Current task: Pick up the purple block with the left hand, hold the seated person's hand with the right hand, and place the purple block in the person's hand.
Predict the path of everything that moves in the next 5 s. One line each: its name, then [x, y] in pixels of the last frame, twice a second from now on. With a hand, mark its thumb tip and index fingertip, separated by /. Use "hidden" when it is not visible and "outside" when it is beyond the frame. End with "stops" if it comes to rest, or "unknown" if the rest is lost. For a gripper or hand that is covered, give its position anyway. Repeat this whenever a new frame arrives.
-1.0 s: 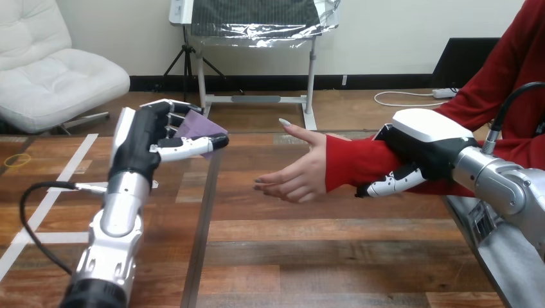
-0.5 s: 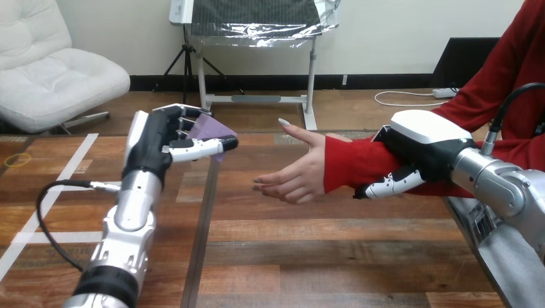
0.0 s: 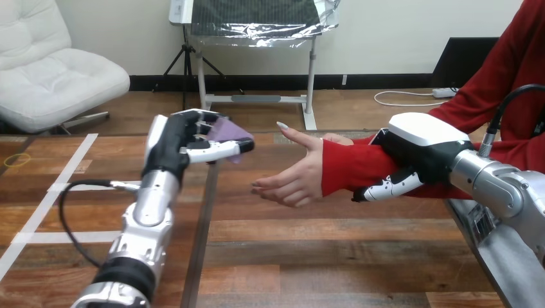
purple block: [227, 140] [250, 138] [269, 135] [279, 129] [281, 128] [283, 128] [285, 129] [288, 135] [282, 139] [280, 144] [280, 153]
left robot hand: [253, 145]/[229, 117] [274, 142]/[251, 117] [293, 140]/[267, 112] [303, 136]/[277, 106] [306, 134]/[280, 106] [308, 134]/[282, 106] [310, 135]/[283, 107] [313, 141]/[287, 112] [323, 131]/[304, 111] [319, 107]/[303, 97] [305, 90]/[298, 86]
right robot hand: [353, 197]/[367, 150] [348, 194]/[364, 147] [345, 191]/[360, 144] [344, 191]/[359, 144] [342, 191]/[358, 145] [339, 191]/[356, 146] [339, 191]/[355, 146] [339, 191]/[354, 146] [338, 193]/[351, 146] [338, 201]/[350, 148] [338, 209]/[349, 154]
human hand on the left: [278, 123]/[252, 183] [277, 115]/[247, 177] [276, 110]/[246, 170] [281, 109]/[259, 153] [284, 108]/[262, 152] [286, 109]/[265, 152] [287, 110]/[267, 152] [285, 117]/[271, 159] [278, 120]/[268, 161] [281, 123]/[267, 164] [276, 133]/[269, 174]

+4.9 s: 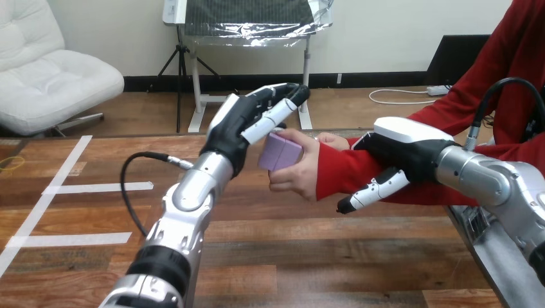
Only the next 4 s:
purple block: [280, 151] [282, 160] [285, 169] [289, 177] [300, 190] [314, 198] [321, 197] [323, 196] [325, 196]
left robot hand: [307, 90]/[300, 87] [289, 94]/[285, 87] [273, 104]/[270, 94] [258, 116]/[256, 105] [248, 128]/[246, 115] [238, 140]/[240, 126] [229, 147]/[233, 133] [221, 147]/[227, 135] [215, 147]/[223, 136]
right robot hand: [336, 208]/[349, 153] [342, 215]/[349, 159] [343, 217]/[347, 164] [343, 216]/[345, 169] [345, 194]/[351, 151] [353, 158]/[362, 117] [365, 144]/[361, 100] [380, 149]/[351, 100] [392, 153]/[343, 100]
human hand on the left: [276, 132]/[268, 173] [278, 143]/[272, 183] [280, 152]/[275, 192] [284, 160]/[280, 201] [296, 173]/[290, 214] [313, 182]/[302, 222] [323, 183]/[307, 220] [326, 182]/[309, 219] [329, 181]/[311, 218]
human hand on the right: [314, 140]/[317, 147] [310, 143]/[313, 150] [307, 147]/[312, 153] stops

